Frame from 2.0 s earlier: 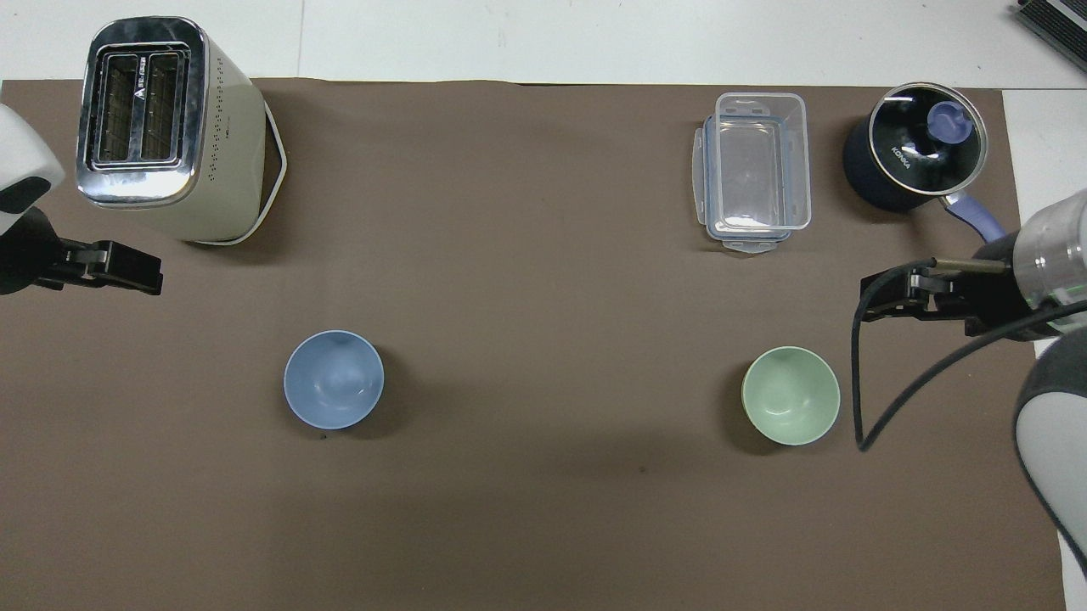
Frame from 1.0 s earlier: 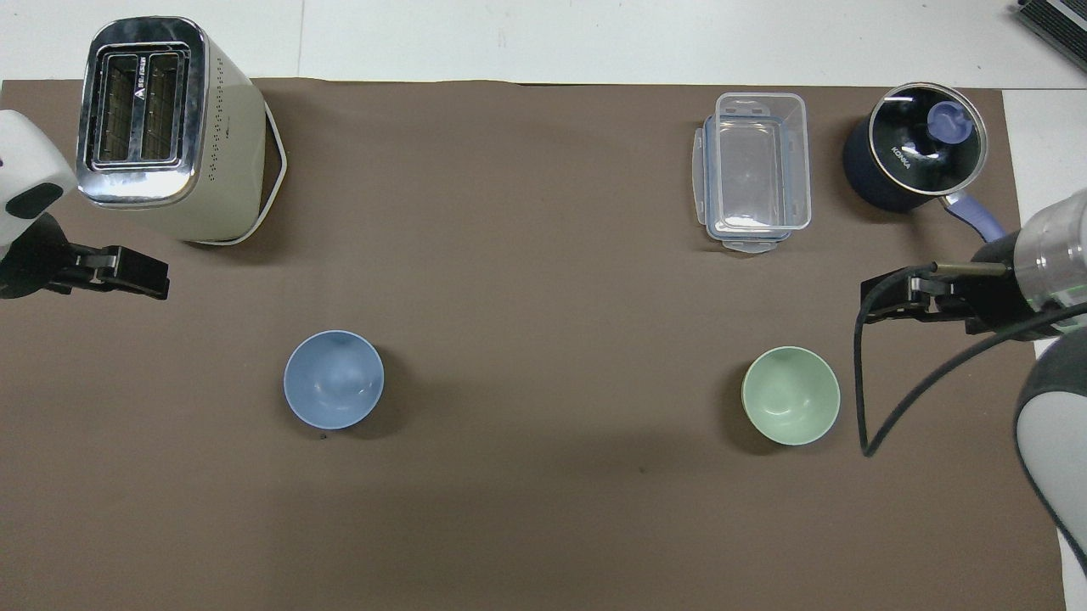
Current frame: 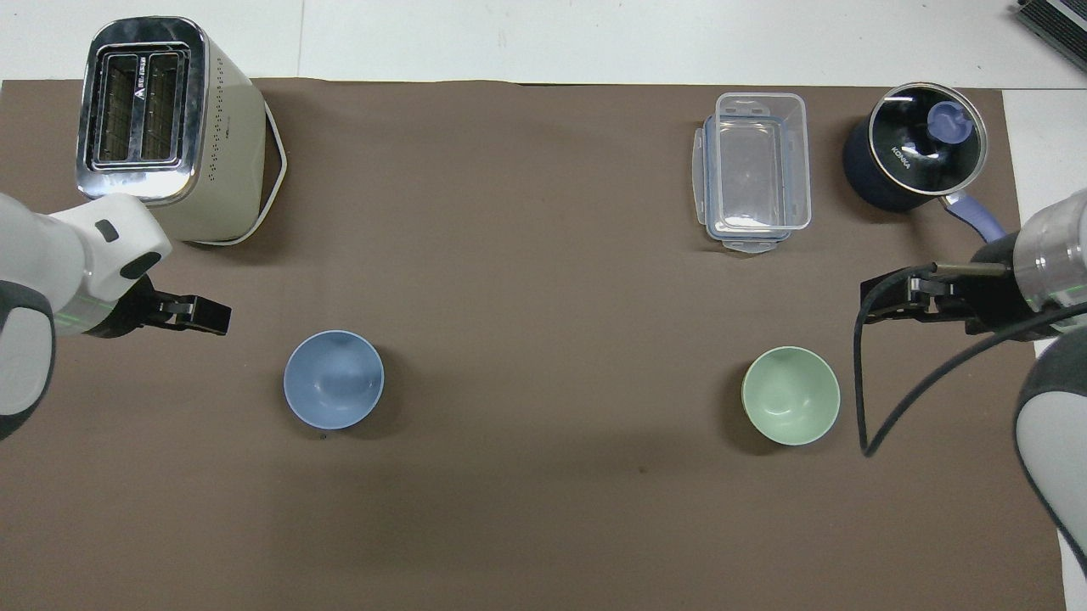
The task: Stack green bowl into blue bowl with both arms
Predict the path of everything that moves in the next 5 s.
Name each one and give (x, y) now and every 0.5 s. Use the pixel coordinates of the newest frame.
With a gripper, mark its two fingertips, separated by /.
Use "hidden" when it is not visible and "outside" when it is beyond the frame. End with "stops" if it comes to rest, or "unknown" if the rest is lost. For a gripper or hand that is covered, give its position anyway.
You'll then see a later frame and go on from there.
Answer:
blue bowl: (333, 378) (333, 378) (333, 378) (336, 378) (358, 393) (376, 380) (436, 394) (523, 420) (533, 434) stops
robot's left gripper: (250, 344)/(177, 336) (298, 373)/(232, 365) (321, 382)/(259, 380) (329, 387)/(282, 386) (315, 385)/(312, 385) (320, 370)/(317, 370) (388, 386)/(385, 386) (483, 419)/(480, 420) (491, 431)/(483, 432) (493, 396)/(436, 405) (411, 318)/(343, 332)

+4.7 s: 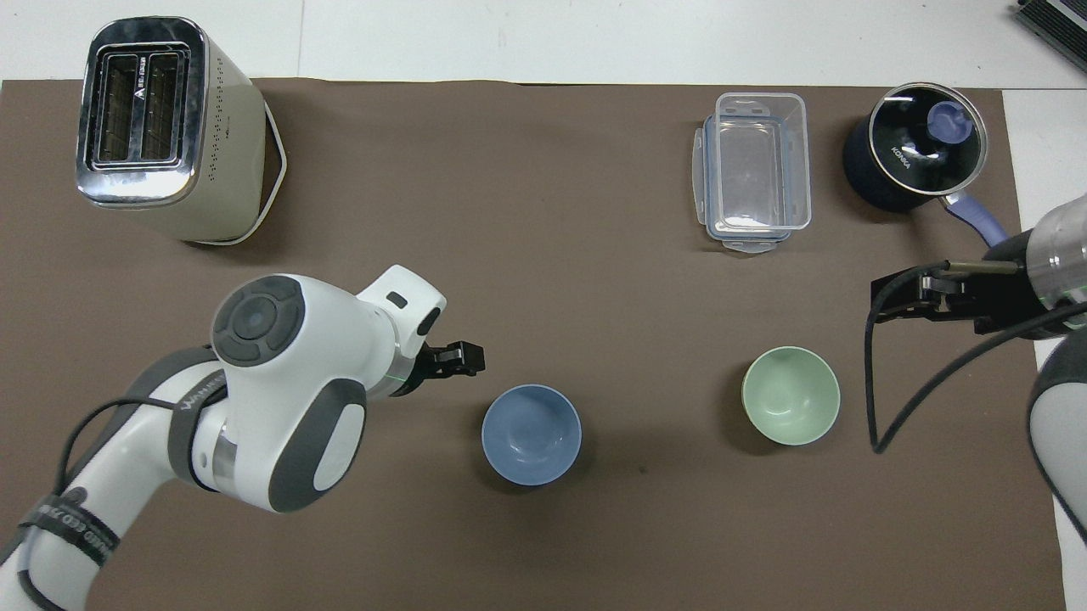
green bowl: (791, 395) (791, 395) (791, 395) (791, 395) (791, 395) (791, 395) (785, 391) (752, 392) (672, 410) (586, 430) (544, 437)
robot's left gripper: (470, 362)/(406, 374) (362, 295)/(291, 308) (273, 280)/(198, 288) (180, 282)/(95, 283) (165, 289)/(78, 289) (156, 300)/(68, 299) stops
robot's right gripper: (975, 321)/(877, 311) (981, 305)/(886, 301) (919, 313)/(841, 312) (879, 342)/(816, 345) (859, 359)/(802, 366) (847, 367)/(798, 375) (818, 379)/(802, 382) (808, 379)/(805, 379) (715, 403)/(712, 403) (618, 427)/(615, 428) (592, 428)/(589, 428)

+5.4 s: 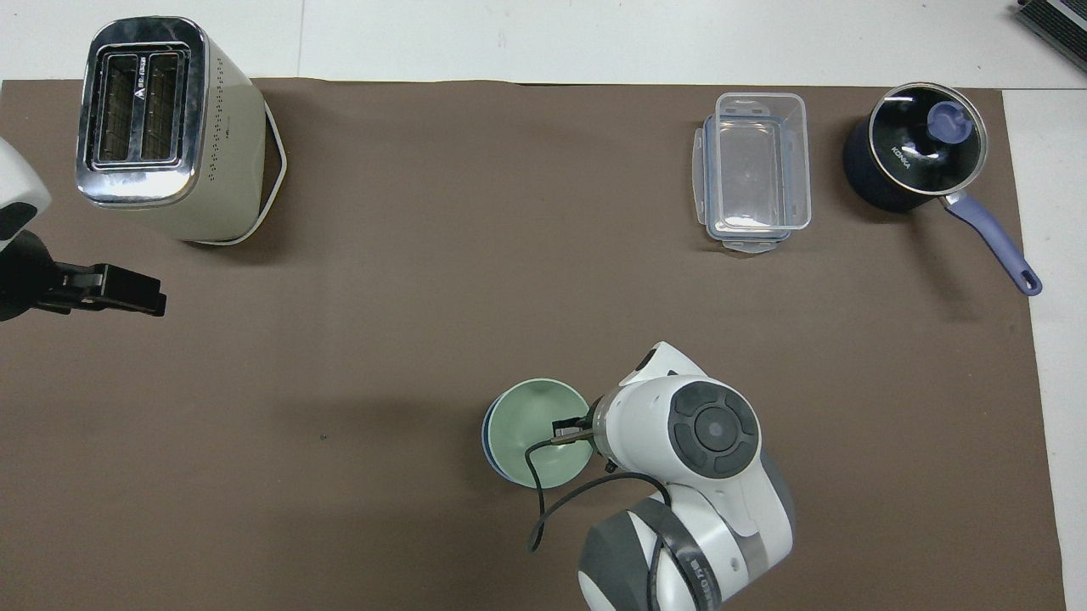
robot's right gripper: (590, 424)/(587, 425) (578, 432)/(576, 433) (578, 427)/(575, 428) (577, 426)/(575, 427) (576, 424)/(574, 424) (587, 420)/(562, 425) (606, 403)/(559, 411) (761, 353)/(690, 348) (933, 299)/(840, 291) (1007, 293)/(898, 287) (1005, 307)/(902, 296)

